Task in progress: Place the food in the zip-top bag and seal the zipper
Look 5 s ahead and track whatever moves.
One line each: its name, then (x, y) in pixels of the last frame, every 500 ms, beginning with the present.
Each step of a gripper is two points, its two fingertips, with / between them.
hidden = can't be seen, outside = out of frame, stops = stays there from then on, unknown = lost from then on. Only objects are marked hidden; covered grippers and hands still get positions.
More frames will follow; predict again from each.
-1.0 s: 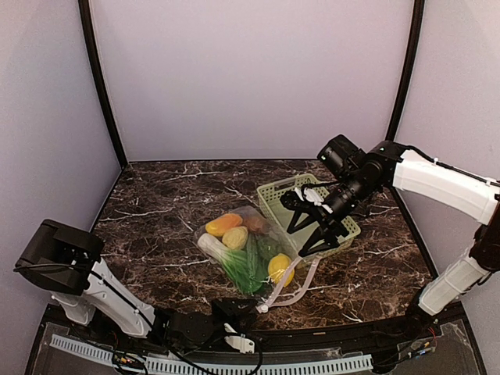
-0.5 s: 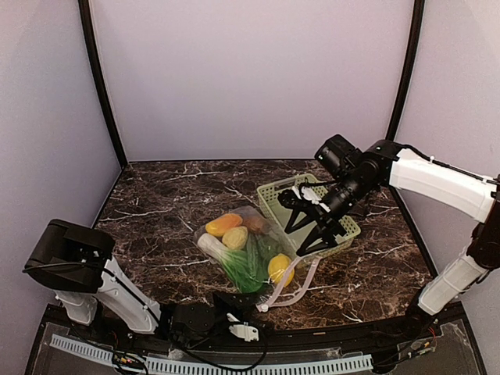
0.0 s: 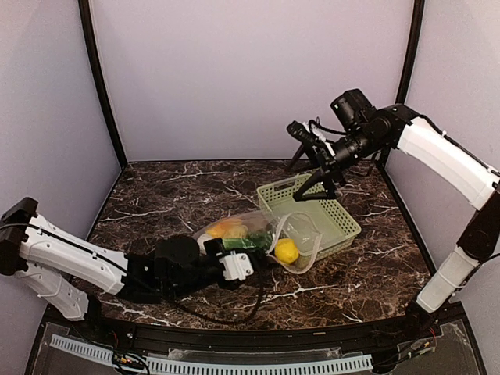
clear zip-top bag of food: (258, 240) (258, 237) (255, 229) (255, 228) (255, 227) (254, 225) (254, 224) (251, 224) (243, 220) (236, 218) (233, 218)
robot's left gripper: (259, 250)/(259, 250) (249, 239)/(250, 240) (246, 217)/(246, 218) (243, 212)/(243, 213) (240, 209)/(241, 210) (235, 197)/(241, 206) (237, 197)/(238, 198) (229, 197)/(229, 197) (205, 188)/(205, 189) (195, 191)/(195, 191) (192, 192)/(192, 192)
robot's right gripper: (295, 198)/(287, 172) (283, 204)/(269, 181) (262, 221)/(250, 197) (248, 206)/(244, 191) (241, 206)/(239, 199) (237, 197)/(237, 194) (238, 197)/(237, 194) (235, 196)/(235, 193) (251, 189)/(251, 186) (282, 189)/(282, 187) (292, 190)/(292, 188)

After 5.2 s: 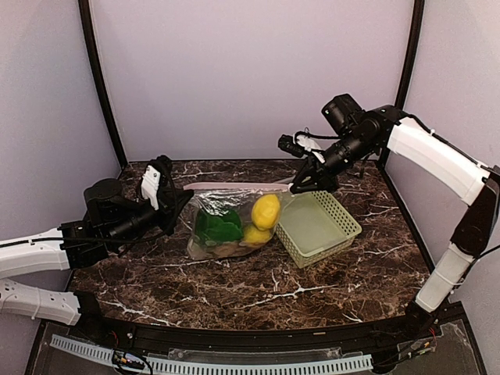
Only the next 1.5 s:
clear zip-top bag of food: (233, 218) (226, 200) (226, 186) (231, 241)
robot's left gripper: (191, 191)/(192, 191) (186, 166)/(187, 166) (183, 154)/(183, 154) (148, 172)/(162, 184)
robot's right gripper: (294, 190)/(294, 188) (272, 159)/(273, 157) (273, 156)/(273, 152) (283, 229)/(276, 209)

